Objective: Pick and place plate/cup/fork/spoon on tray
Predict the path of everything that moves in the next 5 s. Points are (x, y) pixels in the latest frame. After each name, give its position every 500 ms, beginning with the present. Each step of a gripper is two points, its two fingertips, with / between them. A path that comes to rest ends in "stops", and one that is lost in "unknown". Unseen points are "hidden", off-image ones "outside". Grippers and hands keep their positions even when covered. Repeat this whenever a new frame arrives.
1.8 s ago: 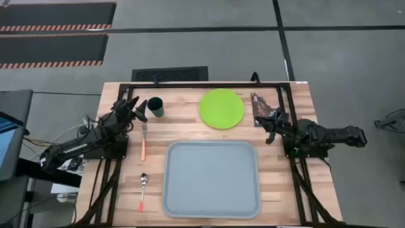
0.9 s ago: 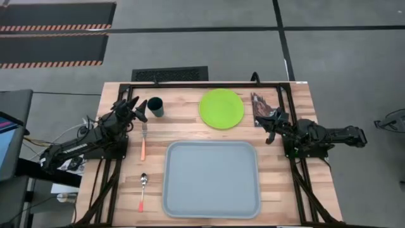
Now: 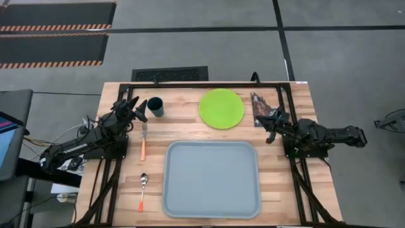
robot's left gripper: (139, 97)/(147, 100) (139, 97)/(146, 99) (141, 97)/(147, 100) (146, 98)/(150, 103) (146, 114)/(153, 117) (143, 134)/(151, 135) (144, 139)/(151, 140) (143, 138)/(150, 138) (146, 131)/(153, 132) (139, 135)/(146, 135) (142, 137)/(147, 137)
robot's right gripper: (257, 117)/(257, 116) (265, 109)/(265, 108) (266, 107)/(266, 107) (268, 105)/(268, 103) (264, 107)/(266, 102) (262, 109)/(264, 104) (262, 109)/(264, 104) (262, 109)/(264, 104) (263, 107)/(264, 103) (261, 109)/(263, 105) (260, 110)/(262, 106)

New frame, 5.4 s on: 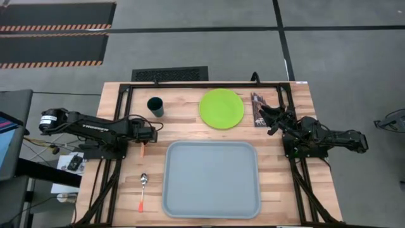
fork with peach handle: (144, 139) (149, 138) (163, 149) (179, 162) (191, 176) (189, 182) (188, 180) (188, 177) (189, 174) (189, 182) (189, 181)
robot's left gripper: (144, 140)/(145, 140) (149, 138)/(149, 138) (165, 144)/(166, 144) (187, 160)/(188, 160) (192, 171)/(193, 171) (190, 179)/(191, 179) (190, 177)/(191, 177) (188, 174)/(189, 174) (192, 169)/(192, 169) (189, 177)/(190, 177) (189, 175)/(190, 175)

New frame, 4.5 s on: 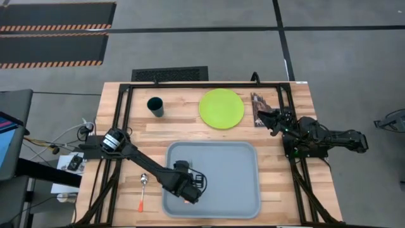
robot's left gripper: (189, 177)/(190, 177) (189, 175)/(190, 175) (190, 177)/(190, 178) (189, 177)/(192, 177) (189, 174)/(195, 175) (169, 179)/(175, 181) (141, 196)/(147, 198) (139, 191)/(145, 192) (142, 191)/(147, 192) (144, 190)/(144, 190) (147, 188)/(147, 188)

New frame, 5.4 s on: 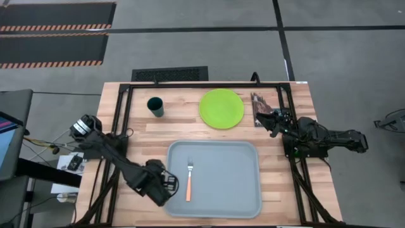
robot's left gripper: (162, 182)/(162, 182) (178, 172)/(178, 172) (180, 176)/(180, 176) (180, 176)/(180, 176) (181, 177)/(181, 177) (181, 178)/(181, 178) (182, 179)/(182, 179) (181, 178)/(182, 178) (180, 174)/(186, 175) (183, 163)/(189, 165) (174, 122)/(180, 125)

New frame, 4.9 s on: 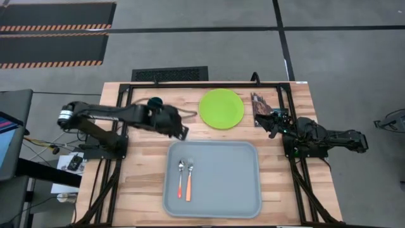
dark green cup: (156, 106) (156, 106) (156, 106) (156, 106) (156, 106) (158, 105) (184, 103) (214, 115) (231, 133) (232, 143) (231, 147)
robot's left gripper: (176, 127)/(182, 130) (160, 102)/(167, 109) (154, 102)/(161, 110) (154, 105)/(159, 113) (154, 107)/(157, 111) (155, 109)/(155, 109) (181, 103)/(181, 103) (213, 120)/(213, 120) (230, 137)/(230, 137) (229, 149)/(229, 149) (226, 151)/(226, 151)

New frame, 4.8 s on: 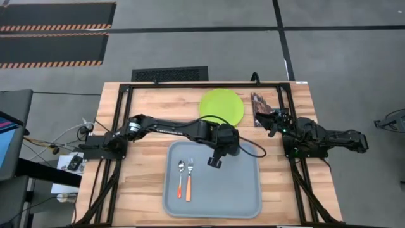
robot's left gripper: (228, 151)/(228, 151) (227, 152)/(227, 152) (225, 152)/(225, 152) (227, 151)/(226, 154) (233, 149)/(231, 154) (237, 145)/(235, 150) (209, 140)/(209, 142) (223, 144)/(223, 144) (229, 142)/(229, 142) (215, 146)/(215, 146) (228, 148)/(228, 148)

